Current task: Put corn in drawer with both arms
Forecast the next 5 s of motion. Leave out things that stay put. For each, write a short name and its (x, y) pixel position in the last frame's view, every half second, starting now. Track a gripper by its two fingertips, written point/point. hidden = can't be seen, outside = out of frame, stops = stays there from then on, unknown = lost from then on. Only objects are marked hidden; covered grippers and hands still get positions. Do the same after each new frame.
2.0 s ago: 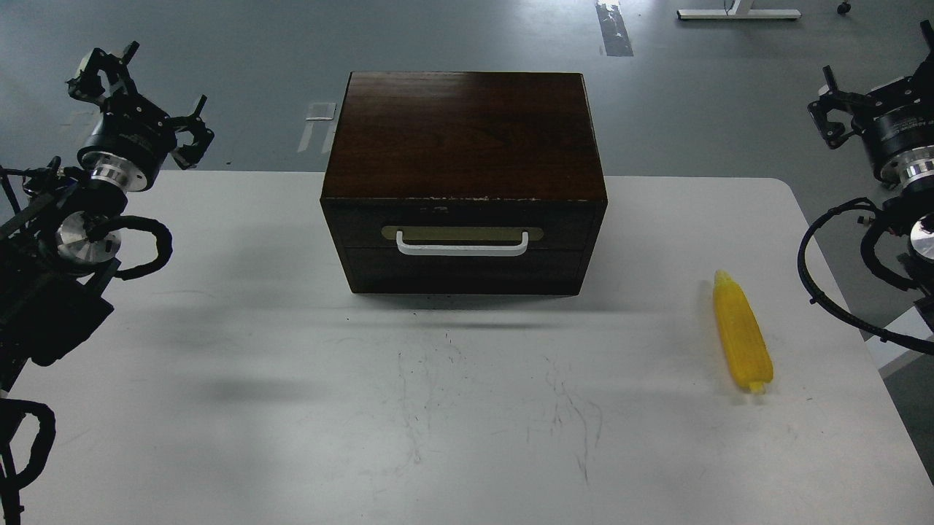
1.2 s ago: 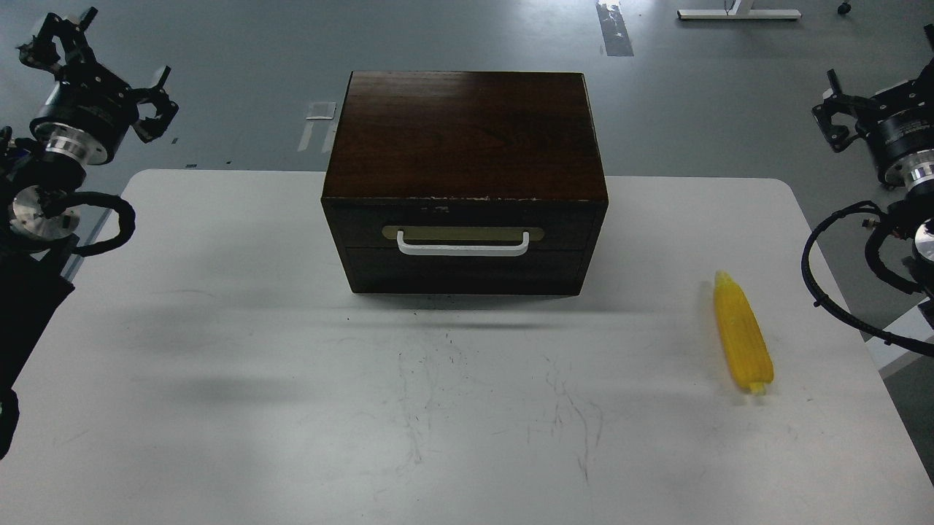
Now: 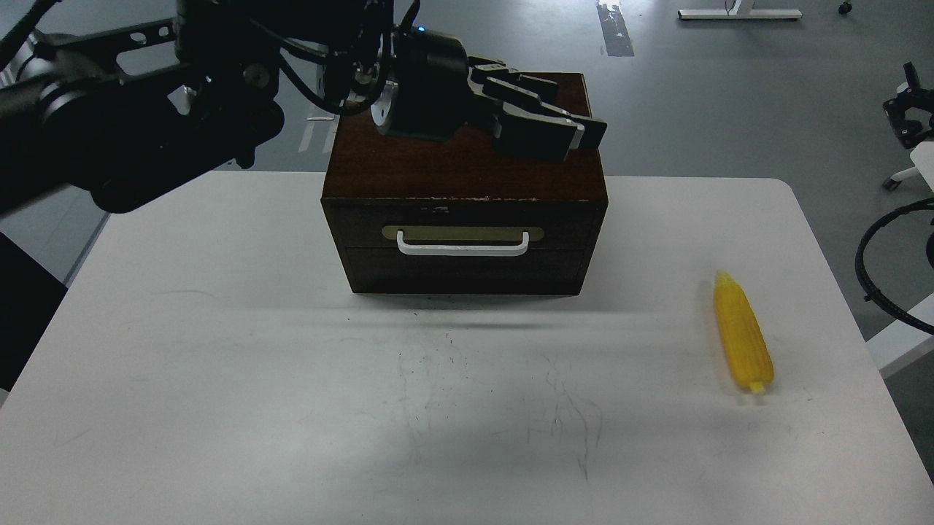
dark wooden drawer with white handle: (464, 213) (464, 213) (464, 213) (464, 213) (464, 213) (464, 213) (464, 214) (464, 219) (464, 229) (464, 234) (464, 238)
robot's left gripper: (601, 146)/(560, 110) (487, 296)/(477, 237) (458, 297)/(451, 240) (459, 299)/(454, 250) (457, 299)/(452, 250) (442, 288)/(440, 238) (445, 294)/(445, 246) (443, 301)/(444, 263) (444, 318)/(446, 278) (448, 328)/(452, 287) (447, 331)/(452, 289)
robot's right gripper: outside/(933, 47) outside outside outside outside outside outside outside outside outside outside

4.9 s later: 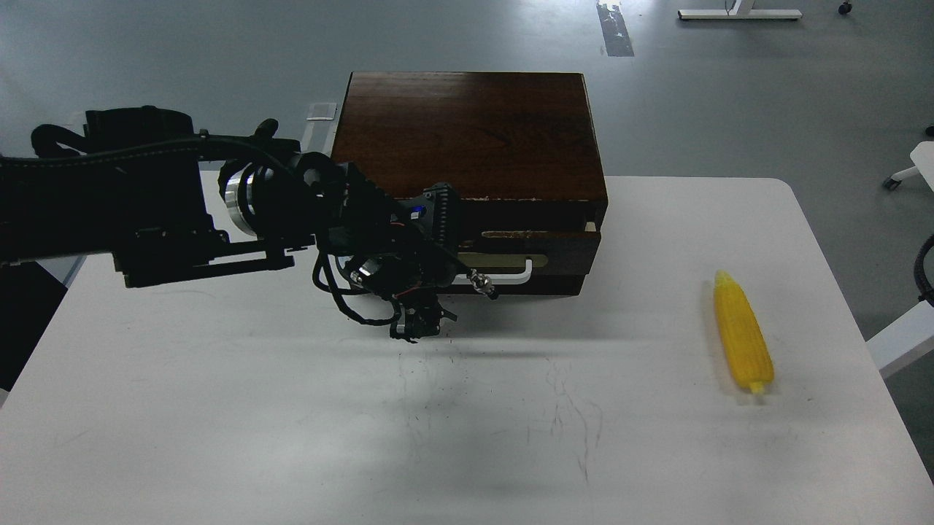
dark wooden drawer with white handle: (464, 236) (464, 241) (464, 248) (465, 254) stops
robot's left gripper: (448, 331)/(452, 289) (446, 336)/(451, 295) (444, 346)/(450, 304) (446, 360)/(453, 316) (451, 365)/(460, 316) (460, 372)/(469, 304) (492, 331)/(492, 257) (544, 11)/(508, 50) outside outside outside/(227, 49)
robot's right gripper: outside outside outside outside outside outside outside outside outside/(879, 34) (739, 190)/(792, 202) (721, 278)/(770, 288)

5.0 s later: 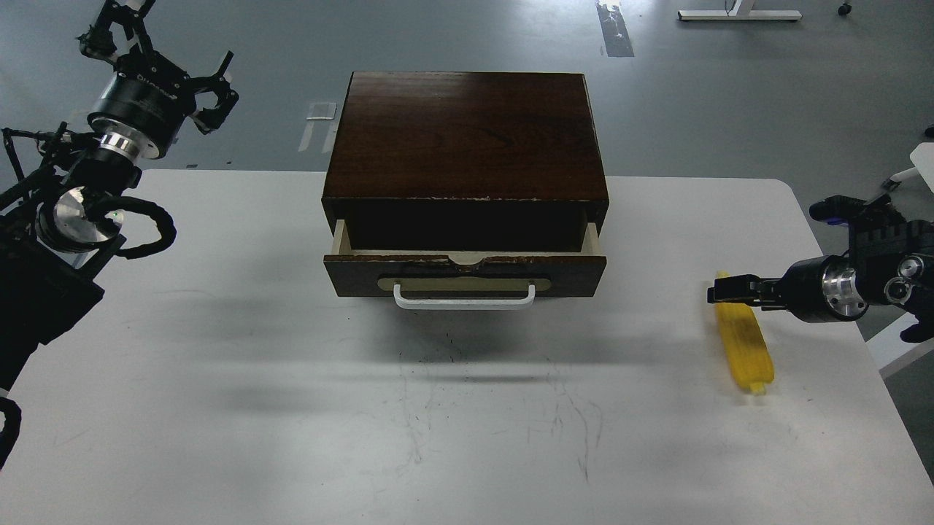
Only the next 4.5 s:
yellow corn cob: (743, 332) (736, 334) (681, 143) (546, 155) (480, 190) (490, 213) hidden hidden hidden hidden
robot's left gripper: outside/(227, 49) outside/(222, 49) outside/(229, 47) outside/(226, 51) outside/(205, 47) outside/(201, 46) outside/(195, 50) outside/(194, 49) outside/(232, 53) outside/(235, 53)
robot's right gripper: (720, 280)/(769, 289) (725, 313)/(737, 315) (695, 159)/(700, 160) (515, 107)/(518, 104) (472, 187)/(474, 181) (491, 218)/(502, 178) (488, 230)/(502, 180) (426, 126)/(479, 86) outside outside

